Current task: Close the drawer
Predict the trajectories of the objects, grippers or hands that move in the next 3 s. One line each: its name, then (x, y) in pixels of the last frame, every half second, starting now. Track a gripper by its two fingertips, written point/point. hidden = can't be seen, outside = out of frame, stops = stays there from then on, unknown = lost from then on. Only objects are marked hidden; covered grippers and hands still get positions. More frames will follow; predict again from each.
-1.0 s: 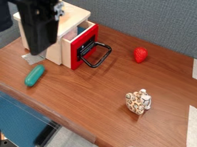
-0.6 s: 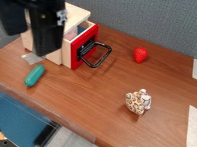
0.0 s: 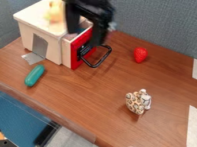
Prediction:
red-fronted wooden drawer: (79, 44) (79, 44) (79, 44) (79, 44) (75, 42) (69, 39) (67, 39)
black robot gripper: (73, 32)/(95, 46) (103, 43)/(123, 58) (101, 48)/(117, 64) (90, 50)/(103, 63) (92, 57)/(97, 63) (86, 55)/(91, 60) (83, 55)/(88, 60)

